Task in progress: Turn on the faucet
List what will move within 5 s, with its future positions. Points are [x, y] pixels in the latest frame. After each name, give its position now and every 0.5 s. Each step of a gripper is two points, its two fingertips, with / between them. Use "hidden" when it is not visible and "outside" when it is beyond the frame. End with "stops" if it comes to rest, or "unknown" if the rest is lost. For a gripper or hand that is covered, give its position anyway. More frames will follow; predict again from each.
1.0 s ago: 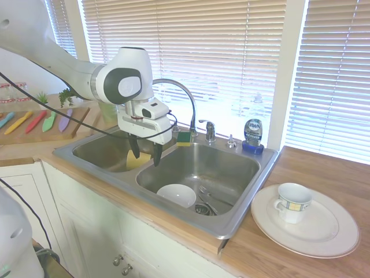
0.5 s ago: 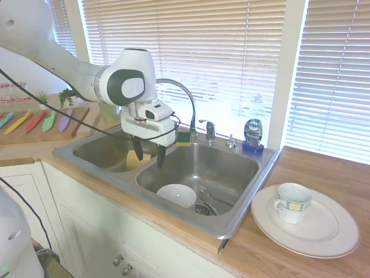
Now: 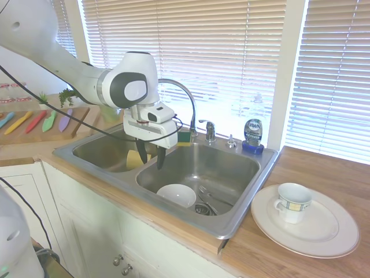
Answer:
gripper: [162, 169]/[145, 163] [159, 168]/[150, 164] [175, 151]/[175, 151] [190, 137]/[190, 137] [200, 132]/[200, 132] [206, 124]/[206, 124] [207, 118]/[207, 118] [207, 120]/[207, 120] [193, 144]/[193, 144] [163, 152]/[163, 152] [158, 155]/[158, 155]

